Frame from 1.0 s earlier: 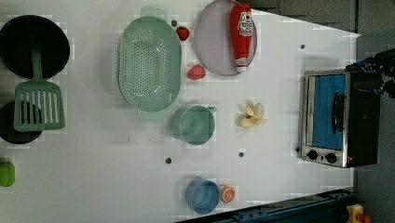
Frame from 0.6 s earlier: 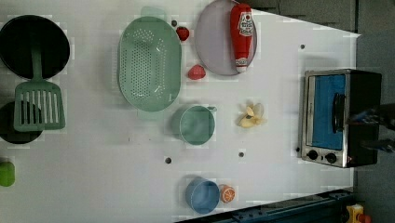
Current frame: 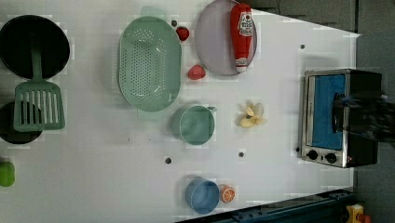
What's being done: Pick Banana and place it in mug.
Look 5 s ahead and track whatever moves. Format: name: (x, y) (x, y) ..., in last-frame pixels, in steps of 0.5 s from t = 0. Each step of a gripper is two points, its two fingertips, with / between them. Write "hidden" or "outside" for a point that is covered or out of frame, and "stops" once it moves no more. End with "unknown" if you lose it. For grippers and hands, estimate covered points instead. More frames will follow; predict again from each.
peeled toy banana: (252, 115) (252, 115) (252, 115) (253, 114) (270, 109) (309, 101) (340, 94) (289, 106) (253, 114) (227, 121) (200, 125)
black robot gripper: (335, 103)/(343, 128) (278, 117)/(293, 134) (247, 119)/(264, 130) (241, 119)/(249, 124) (258, 117)/(264, 121) (295, 112)/(301, 117) (321, 107)/(328, 113) (274, 122)/(279, 127) (239, 130)/(244, 134) (214, 135)/(219, 139) (195, 135)/(200, 138)

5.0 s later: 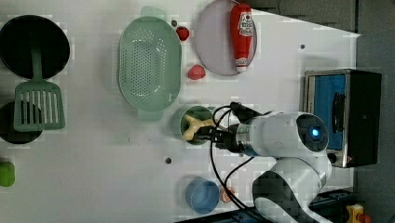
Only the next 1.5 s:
black robot gripper: (194, 134)/(199, 137) (214, 117)/(232, 130) (294, 97)/(314, 122) (350, 99)/(365, 129)

